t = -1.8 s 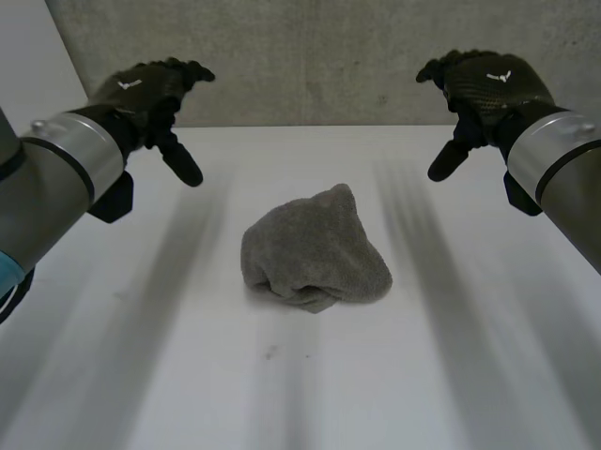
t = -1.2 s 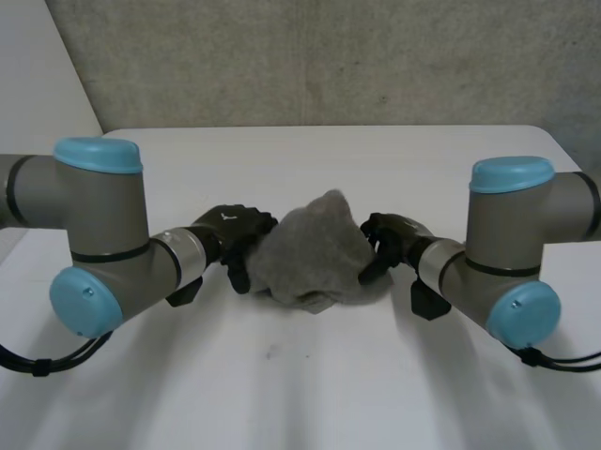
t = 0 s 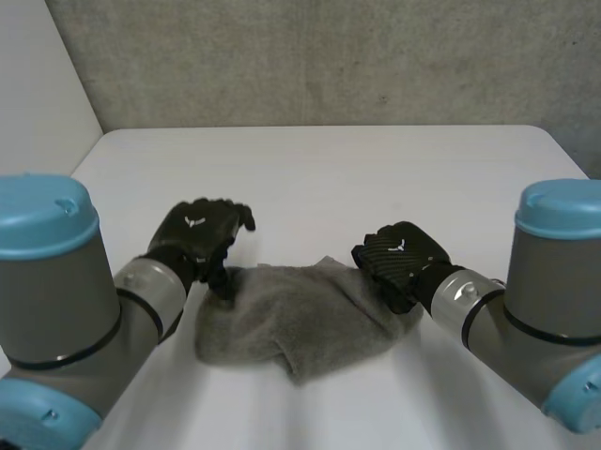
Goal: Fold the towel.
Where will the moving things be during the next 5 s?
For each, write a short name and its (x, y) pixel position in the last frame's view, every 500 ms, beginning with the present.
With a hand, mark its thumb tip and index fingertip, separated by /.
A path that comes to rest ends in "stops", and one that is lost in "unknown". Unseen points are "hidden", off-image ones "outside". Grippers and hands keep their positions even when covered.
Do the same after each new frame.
gray towel: (306, 314) (300, 306) (282, 271) (279, 265) (293, 287) (293, 287) (293, 287) (293, 287) (290, 287) (282, 287) (276, 297)
left robot hand: (228, 300)/(251, 228) (272, 293)/(292, 253) (247, 302)/(260, 262) (227, 301)/(245, 249) (255, 289)/(288, 227) (292, 286)/(331, 233) (258, 283)/(297, 232) (223, 279)/(264, 231) (203, 281)/(240, 239) (204, 291)/(233, 259) (220, 288)/(250, 247)
right robot hand: (398, 308)/(370, 279) (402, 279)/(374, 248) (391, 293)/(362, 258) (397, 307)/(365, 258) (430, 305)/(399, 235) (446, 292)/(424, 222) (436, 308)/(410, 236) (426, 324)/(397, 251) (418, 332)/(390, 269) (415, 328)/(394, 291) (419, 324)/(393, 276)

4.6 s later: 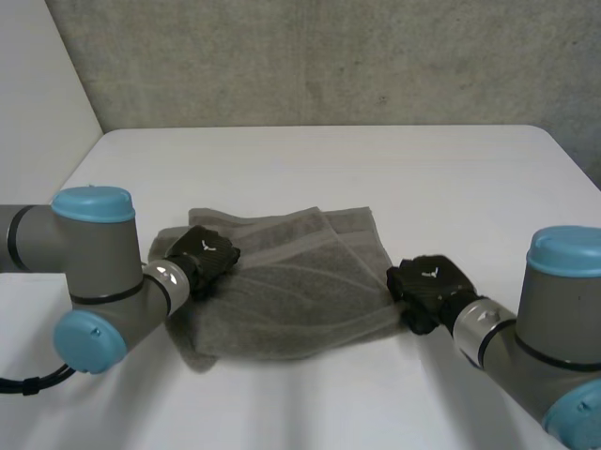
gray towel: (281, 287) (275, 299) (269, 311) (265, 317) (233, 315) (216, 315) (215, 314) (281, 295) (313, 237) (294, 161) (313, 229)
left robot hand: (205, 293)/(232, 263) (224, 286)/(254, 242) (243, 279)/(277, 221) (278, 302)/(309, 256) (247, 259)/(274, 226) (218, 248)/(245, 216) (201, 251)/(229, 219) (190, 251)/(214, 221) (179, 219)/(198, 190) (168, 164)/(181, 135) (171, 250)/(181, 222)
right robot hand: (414, 327)/(394, 295) (421, 323)/(393, 271) (427, 319)/(392, 246) (435, 336)/(397, 254) (414, 318)/(375, 246) (363, 289)/(320, 226) (335, 269)/(302, 223) (407, 266)/(376, 230) (447, 241)/(414, 208) (434, 200)/(404, 170) (427, 274)/(409, 229)

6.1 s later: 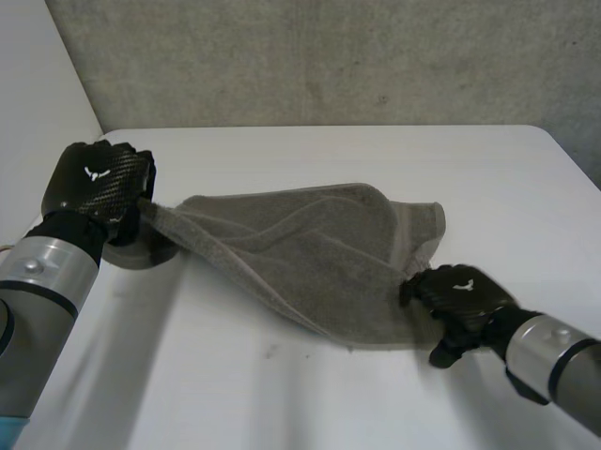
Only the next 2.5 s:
gray towel: (313, 259) (312, 260) (310, 254) (307, 240) (305, 225) (316, 163)
left robot hand: (128, 239)/(144, 209) (122, 243)/(139, 213) (120, 246)/(137, 216) (124, 251)/(140, 221) (96, 163)/(116, 133) (134, 90)/(146, 67)
right robot hand: (437, 361)/(404, 302) (443, 359)/(412, 310) (454, 343)/(428, 309) (487, 278)/(466, 248) (549, 154)/(524, 125) (515, 81)/(494, 51)

